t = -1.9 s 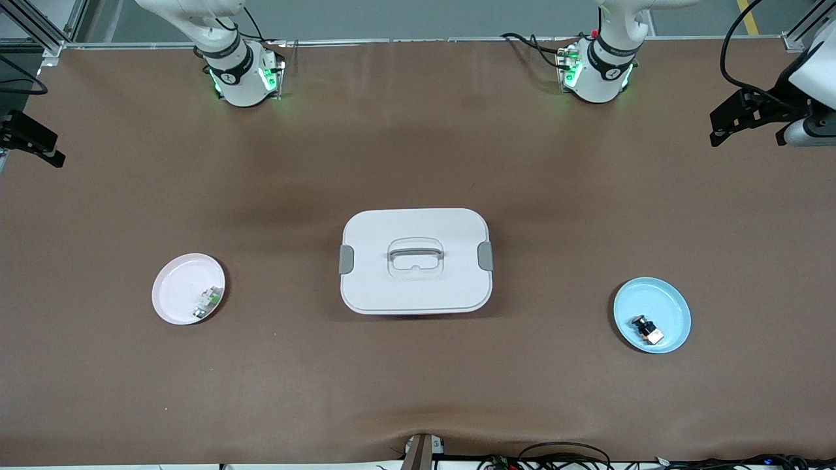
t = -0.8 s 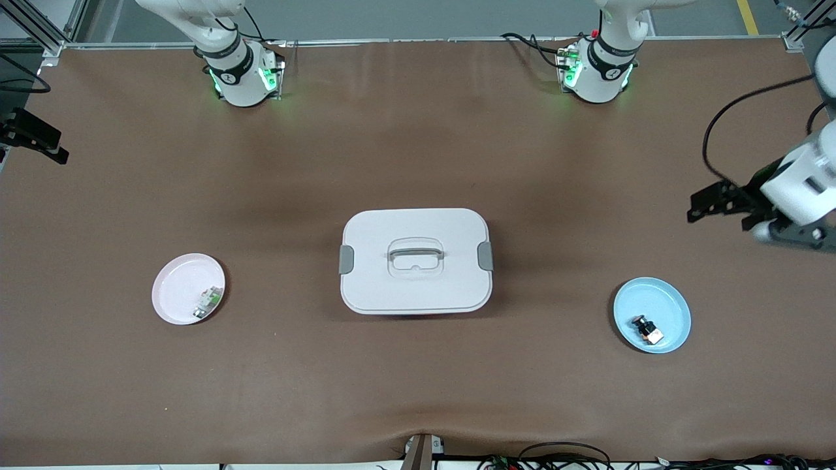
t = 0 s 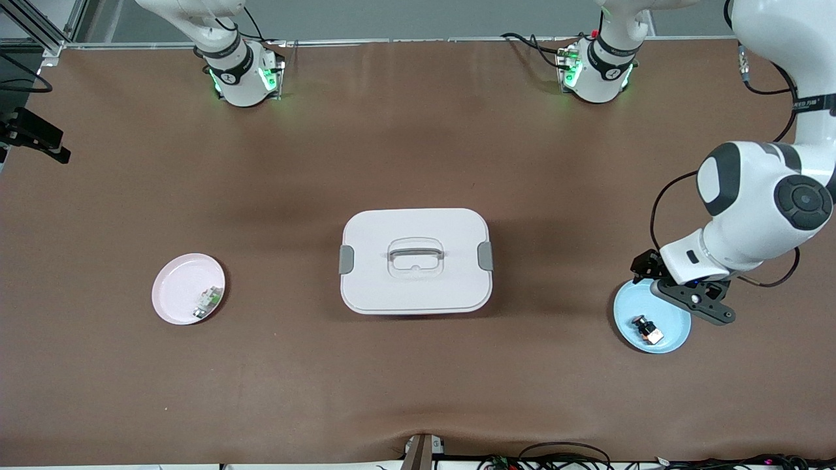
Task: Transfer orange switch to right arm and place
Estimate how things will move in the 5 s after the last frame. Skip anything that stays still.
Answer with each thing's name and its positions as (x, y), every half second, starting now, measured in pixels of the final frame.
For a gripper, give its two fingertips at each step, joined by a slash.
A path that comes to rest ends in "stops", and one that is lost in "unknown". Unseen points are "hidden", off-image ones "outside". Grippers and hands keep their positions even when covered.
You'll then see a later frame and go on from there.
orange and black switch: (648, 330) (648, 330) (648, 330) (648, 330) (648, 330) (648, 330) (648, 330) (648, 332) (645, 326) (628, 299) (582, 262)
robot's left gripper: (637, 281)/(679, 301) (646, 297)/(681, 323) (641, 312)/(671, 342) (636, 314)/(664, 343) (640, 315)/(667, 344) (639, 316)/(666, 345) (636, 315)/(662, 344) (636, 320)/(658, 344) (637, 323)/(658, 346) (620, 284)/(642, 307) (576, 251)/(604, 262)
robot's right gripper: (8, 158)/(67, 159) (9, 159)/(68, 160) (11, 164)/(69, 167) (44, 175)/(96, 175) (112, 186)/(154, 183) (167, 194)/(202, 189) (210, 197)/(245, 193) (245, 193)/(275, 187) (268, 192)/(293, 187) (306, 204)/(332, 199) (312, 208)/(339, 201)

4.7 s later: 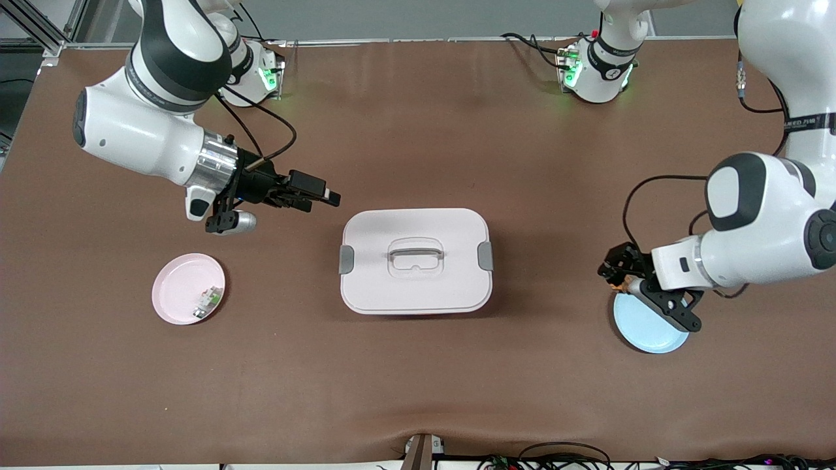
orange and black switch: (617, 281) (555, 249) (493, 216) (455, 205) (432, 198) (422, 195) stops
robot's left gripper: (602, 269)/(626, 288) (553, 242)/(581, 245) (489, 218)/(515, 204) (448, 208)/(468, 184) (423, 205)/(436, 176) (418, 205)/(428, 174) (413, 202)/(422, 171) (412, 203)/(422, 171) (413, 203)/(422, 172) (412, 204)/(422, 171) (416, 213)/(427, 170)
robot's right gripper: (312, 207)/(339, 201) (312, 208)/(339, 201) (320, 204)/(347, 195) (353, 196)/(378, 182) (380, 187)/(405, 180) (383, 183)/(407, 180) (399, 179)/(423, 177) (401, 181)/(425, 180) (416, 180)/(426, 180) stops

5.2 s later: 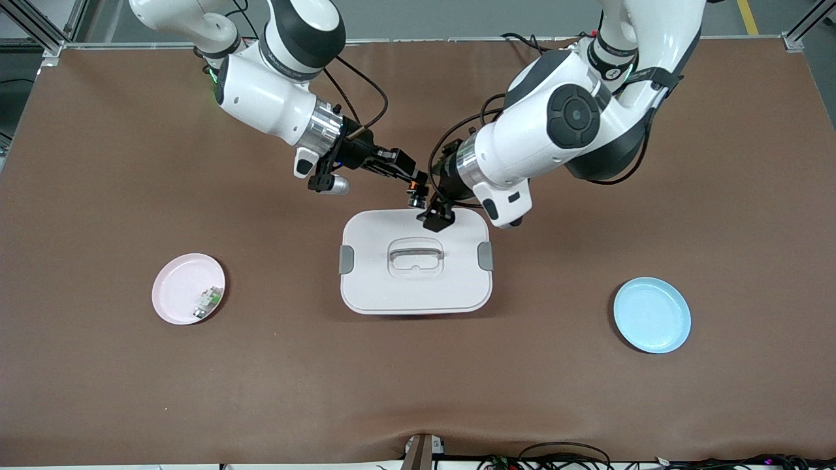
orange and black switch: (418, 192) (418, 191) (396, 178) (324, 190) (249, 203) (183, 219) (146, 249) (142, 272) (156, 287) (167, 292) (175, 294)
robot's left gripper: (421, 216)/(432, 173) (467, 214)/(488, 174) (542, 218)/(576, 189) (605, 213)/(649, 193) (666, 205)/(716, 192) (700, 178)/(757, 169) (711, 168)/(765, 158) (718, 158)/(774, 149) (725, 162)/(783, 156) (725, 173)/(781, 169) (731, 174)/(787, 168)
robot's right gripper: (417, 180)/(426, 180) (416, 178)/(424, 177) (392, 170)/(402, 166) (322, 176)/(334, 169) (233, 192)/(245, 183) (157, 212)/(168, 200) (120, 244)/(129, 231) (126, 274)/(134, 262) (142, 287)/(149, 275) (154, 292)/(161, 281) (162, 296)/(168, 284)

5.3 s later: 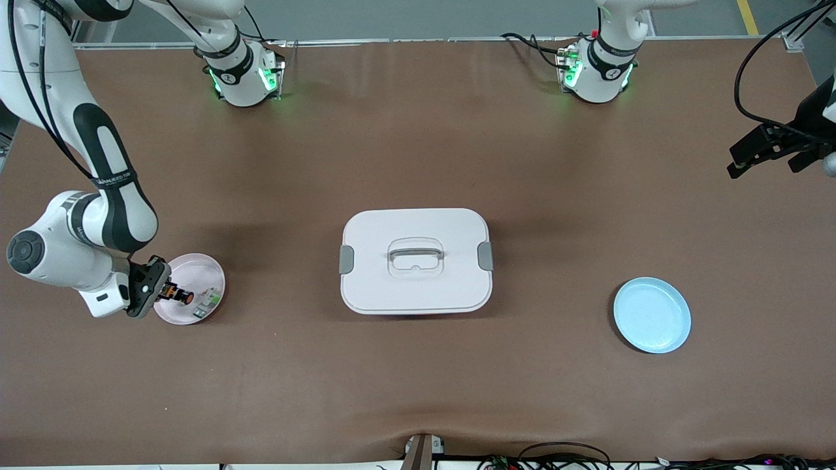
robot's right gripper: (165, 296)/(171, 285) (161, 299)/(171, 281) (149, 309)/(167, 276) (143, 292)/(166, 260) (138, 269)/(170, 243) (126, 234)/(166, 217) (109, 213)/(153, 202) (61, 184)/(110, 177) (53, 163)/(103, 161) (36, 156)/(88, 155) (18, 157)/(73, 158)

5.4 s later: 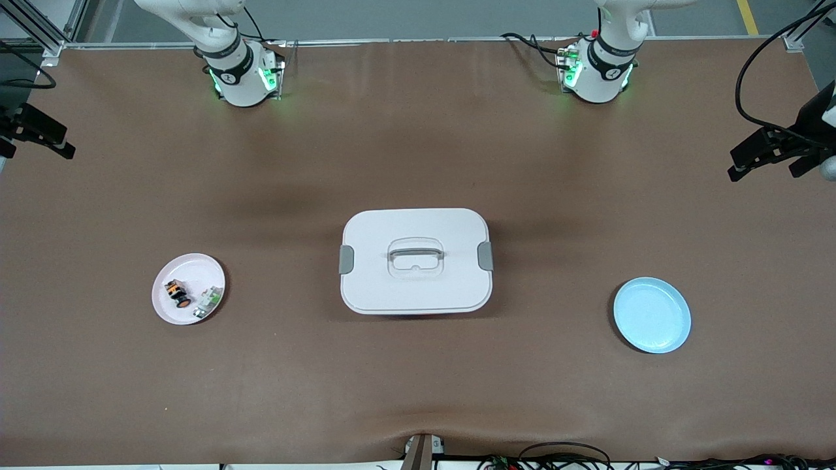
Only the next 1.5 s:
robot's left gripper: (733, 177)/(789, 173) (709, 178)/(765, 177) (705, 177)/(762, 177) (709, 172)/(766, 171)

